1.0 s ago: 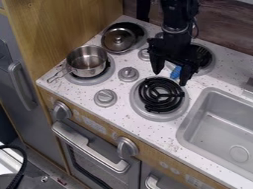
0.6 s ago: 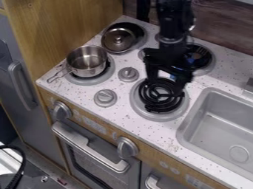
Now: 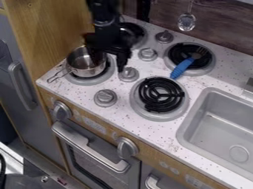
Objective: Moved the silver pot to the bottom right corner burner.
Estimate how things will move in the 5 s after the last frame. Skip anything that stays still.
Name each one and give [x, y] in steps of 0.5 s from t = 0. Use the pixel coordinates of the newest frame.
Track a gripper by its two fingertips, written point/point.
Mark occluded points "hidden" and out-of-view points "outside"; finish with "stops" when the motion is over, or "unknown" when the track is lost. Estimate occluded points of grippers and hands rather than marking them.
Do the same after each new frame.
silver pot: [86, 62] [85, 61] [77, 60] [77, 60] [77, 60] [77, 60] [77, 60] [77, 60] [87, 57] [110, 50] [155, 69]
robot gripper: [96, 66]/[120, 72] [95, 65]/[117, 71] [97, 70]/[121, 77] [95, 66]/[118, 72] [98, 48]/[120, 55] [92, 57]/[114, 65] [89, 62]/[110, 70] [88, 65]/[107, 72] [99, 63]/[110, 68] [123, 58]/[130, 61] [168, 79]/[175, 83]

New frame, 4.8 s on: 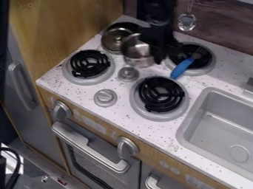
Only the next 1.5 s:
silver pot: [140, 51] [170, 89] [167, 95] [162, 96]
robot gripper: [152, 61]/[159, 64] [184, 99]/[190, 103] [183, 108]/[190, 112] [178, 108]/[184, 112]

